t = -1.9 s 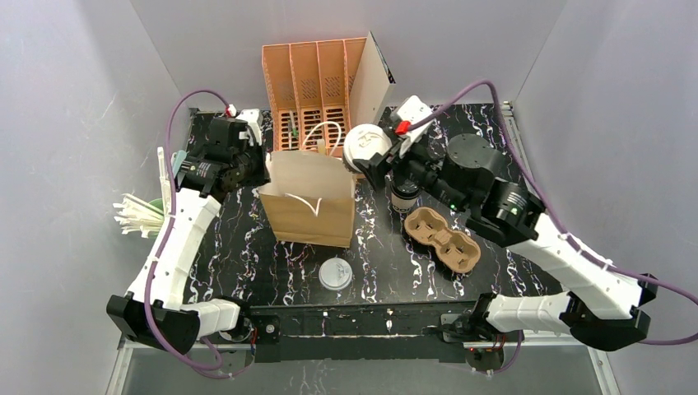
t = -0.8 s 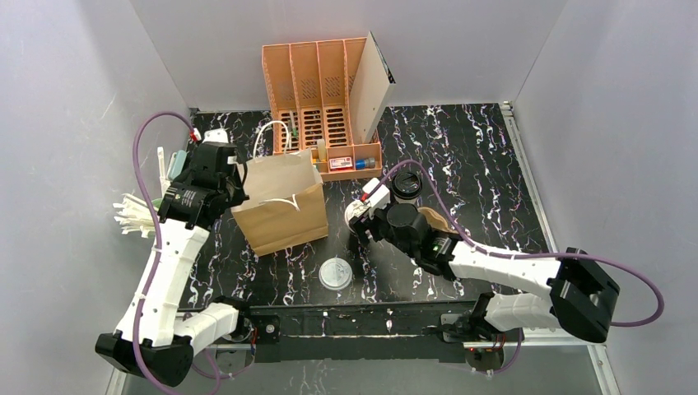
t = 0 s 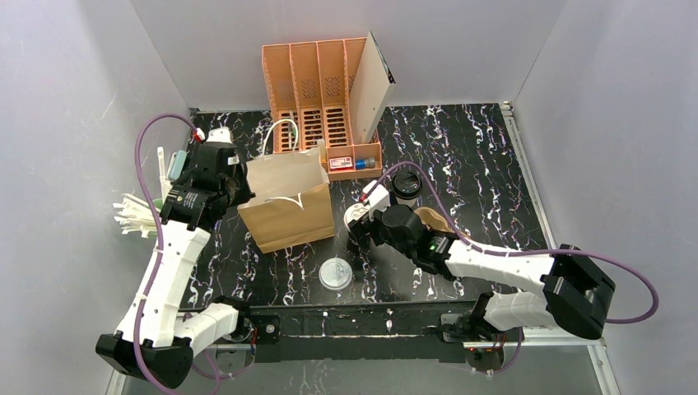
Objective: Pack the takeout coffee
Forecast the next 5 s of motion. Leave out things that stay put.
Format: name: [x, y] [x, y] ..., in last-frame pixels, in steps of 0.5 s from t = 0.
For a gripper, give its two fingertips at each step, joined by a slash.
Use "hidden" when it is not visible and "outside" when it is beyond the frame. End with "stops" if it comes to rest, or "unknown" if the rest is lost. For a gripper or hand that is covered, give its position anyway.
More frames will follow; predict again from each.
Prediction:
brown paper bag: [286, 201] [286, 201] [286, 201] [286, 201] [286, 201] [286, 201] [286, 201] [300, 197] [322, 192] [343, 189] [364, 195]
coffee cup with white lid: [359, 220] [361, 227] [361, 227] [361, 227] [361, 227] [361, 227] [363, 225] [375, 181] [372, 142] [359, 150] [359, 177]
left gripper: [249, 201]/[253, 195] [249, 201]/[253, 195] [248, 201]/[253, 195] [247, 201]/[251, 195] [245, 201]/[250, 195] [245, 201]/[250, 195] [246, 200]/[250, 195] [260, 191]/[265, 185] [281, 175]/[286, 169] [305, 161]/[309, 156] [330, 156]/[334, 151]
right gripper: [350, 228]/[365, 248] [348, 224]/[371, 221] [347, 222]/[372, 215] [346, 222]/[371, 216] [345, 223]/[371, 217] [345, 223]/[371, 217] [346, 221]/[373, 215] [366, 179]/[386, 190] [372, 142]/[387, 174] [360, 154]/[379, 184] [353, 174]/[373, 203]

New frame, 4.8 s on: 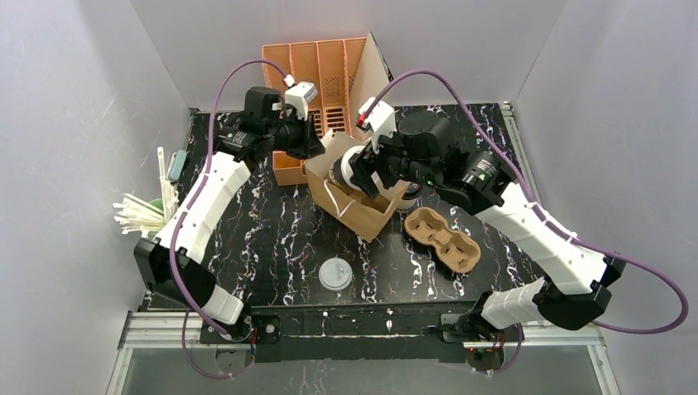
brown paper bag: [356, 188] [373, 203] [373, 203] [373, 201] [370, 192] [362, 188] [354, 201] [364, 216] [369, 221] [369, 220] [366, 206]
coffee cup with white lid: [351, 168] [367, 188] [369, 190] [370, 190] [368, 188] [369, 192] [365, 200] [362, 207] [363, 210] [367, 209] [373, 210]
left gripper: [320, 155]/[324, 150] [341, 158]/[347, 154] [325, 151]/[337, 143] [315, 173]/[331, 163] [322, 169]/[331, 163] [324, 166]/[329, 162] [325, 170]/[333, 165] [325, 173]/[337, 169] [331, 170]/[345, 168] [339, 166]/[348, 165] [337, 162]/[343, 159]
right gripper: [352, 166]/[372, 196] [353, 183]/[375, 210] [354, 185]/[377, 214] [356, 182]/[379, 210] [354, 178]/[376, 205] [356, 179]/[377, 207] [352, 190]/[373, 217] [345, 199]/[367, 224] [345, 202]/[368, 226] [349, 201]/[372, 227] [355, 206]/[378, 233]

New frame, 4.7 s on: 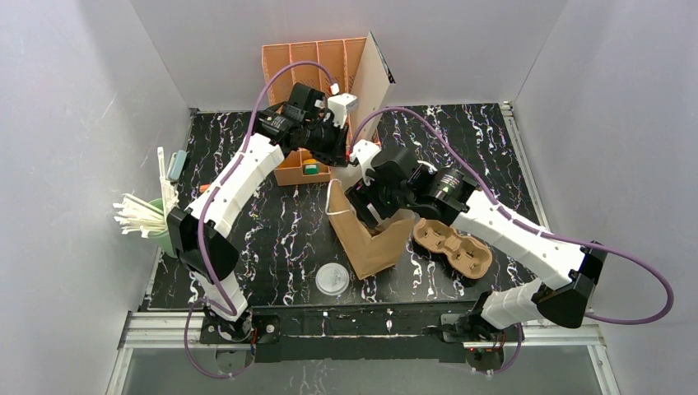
brown paper bag: [369, 219] [362, 199] [358, 195] [360, 197] [362, 197] [364, 198] [367, 200] [369, 202] [369, 204] [366, 205] [362, 206]
coffee cup with white lid: [369, 208] [374, 212] [372, 213] [370, 212] [371, 211] [372, 211] [375, 213] [381, 213] [384, 215] [382, 214] [378, 215]
left gripper: [341, 166]/[347, 164] [333, 165]/[339, 161] [329, 173]/[334, 167] [330, 175]/[335, 170] [331, 176]/[336, 171] [332, 179]/[337, 174] [330, 188]/[336, 183] [328, 200]/[333, 195] [326, 205]/[333, 201] [324, 199]/[330, 195] [322, 191]/[326, 186]
right gripper: [350, 202]/[373, 228] [361, 210]/[382, 238] [364, 213]/[383, 240] [360, 210]/[380, 237] [359, 208]/[378, 234] [357, 207]/[376, 232] [360, 209]/[380, 234] [368, 212]/[387, 235] [371, 214]/[392, 236] [367, 211]/[388, 234] [360, 210]/[383, 231]

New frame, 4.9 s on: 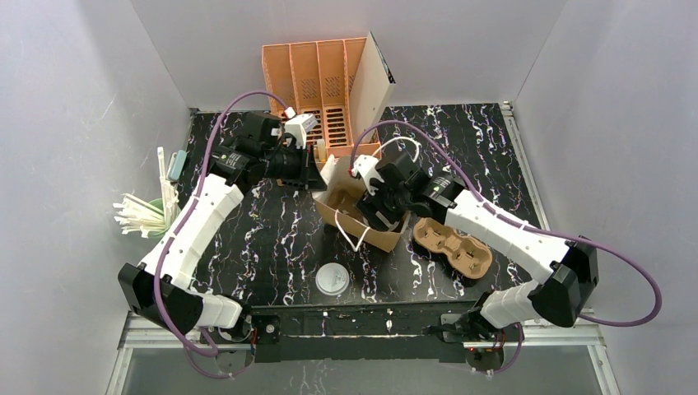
brown paper bag: [362, 205] [360, 208] [358, 208] [355, 208] [355, 206] [356, 205] [356, 204] [357, 203] [350, 203] [342, 202] [342, 203]
coffee cup with white lid: [378, 214] [375, 218] [372, 218] [369, 217] [369, 216] [369, 216] [369, 216] [372, 215] [371, 213] [365, 205] [365, 205]
left gripper: [322, 191]/[326, 187] [322, 190]/[327, 185] [320, 189]/[324, 184] [317, 188]/[322, 184] [314, 186]/[318, 182] [313, 184]/[317, 180] [313, 183]/[317, 178] [312, 180]/[317, 176] [309, 182]/[314, 178] [307, 181]/[316, 176] [316, 170]/[332, 164]
right gripper: [361, 208]/[383, 230] [357, 215]/[381, 235] [353, 215]/[376, 234] [349, 213]/[372, 232] [344, 211]/[368, 230] [341, 210]/[366, 229] [340, 209]/[366, 229] [339, 202]/[365, 224] [335, 184]/[357, 209] [344, 161]/[358, 187] [372, 163]/[378, 187]

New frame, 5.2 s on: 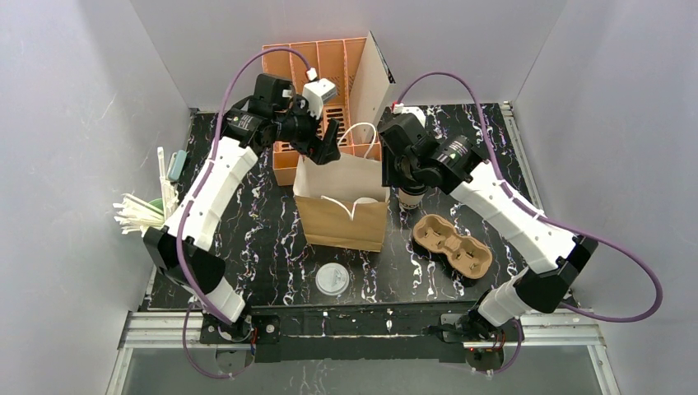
coffee cup with white lid: [365, 205] [364, 204] hidden hidden [351, 193] [351, 193] [351, 193] [347, 189] [338, 187] stops
left gripper: [321, 165]/[339, 158] [320, 167]/[337, 163] [313, 180]/[327, 176] [307, 180]/[321, 175] [308, 159]/[325, 152] [314, 153]/[330, 149] [313, 159]/[327, 156] [316, 162]/[324, 162] [308, 166]/[324, 162] [304, 149]/[327, 142] [288, 126]/[313, 116]
right gripper: [385, 164]/[387, 187] [380, 162]/[384, 183] [368, 156]/[374, 172] [354, 151]/[364, 164] [354, 135]/[361, 152] [370, 165]/[386, 172] [370, 167]/[387, 176] [376, 161]/[385, 167] [363, 139]/[375, 142] [366, 128]/[381, 129] [390, 148]/[410, 150]

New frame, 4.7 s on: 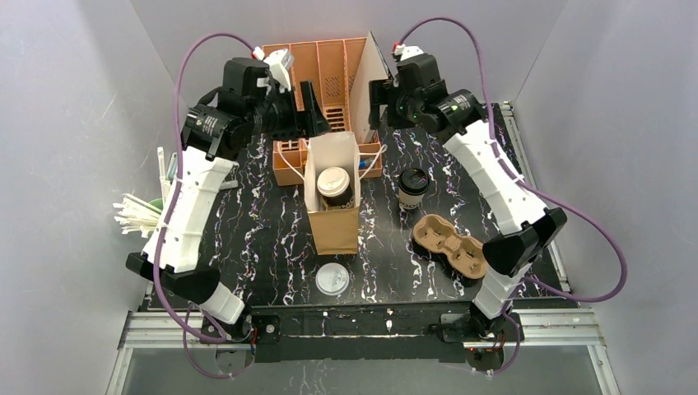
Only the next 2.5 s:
left gripper: [303, 137]/[328, 129] [278, 118]/[303, 107] [276, 122]/[303, 112] [277, 128]/[304, 118] [277, 135]/[306, 125] [278, 142]/[308, 133]
right gripper: [372, 128]/[389, 128] [402, 161]/[425, 165] [403, 167]/[428, 172] [401, 171]/[429, 176] [401, 174]/[431, 179] [401, 176]/[433, 182]

